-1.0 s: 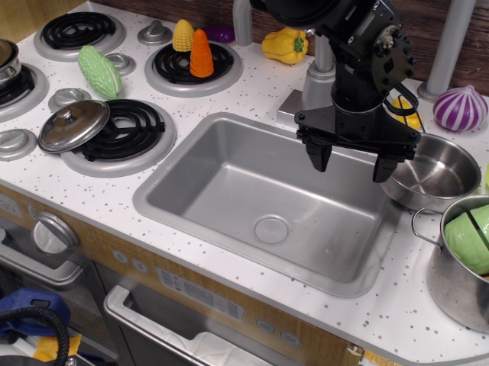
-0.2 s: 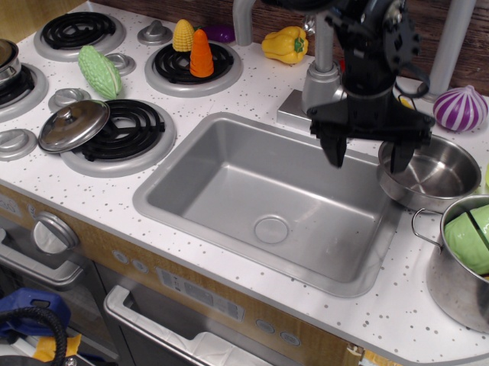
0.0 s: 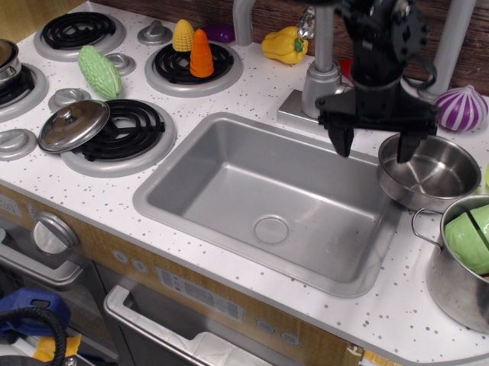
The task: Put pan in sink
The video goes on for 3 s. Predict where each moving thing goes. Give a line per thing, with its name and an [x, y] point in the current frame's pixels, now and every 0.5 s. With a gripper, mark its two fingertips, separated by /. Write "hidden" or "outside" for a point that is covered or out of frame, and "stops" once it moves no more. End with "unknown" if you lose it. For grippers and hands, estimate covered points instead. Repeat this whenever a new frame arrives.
small steel pan with wire handle: [429, 171] [426, 172] [416, 178] [390, 175] [322, 170] [259, 187] [219, 198]
black robot gripper: [344, 156]/[402, 162] [339, 170]/[389, 175] [341, 182]/[374, 184] [335, 180]/[346, 181] [277, 166]/[282, 168] [230, 172]/[234, 176] [209, 172]/[211, 178]

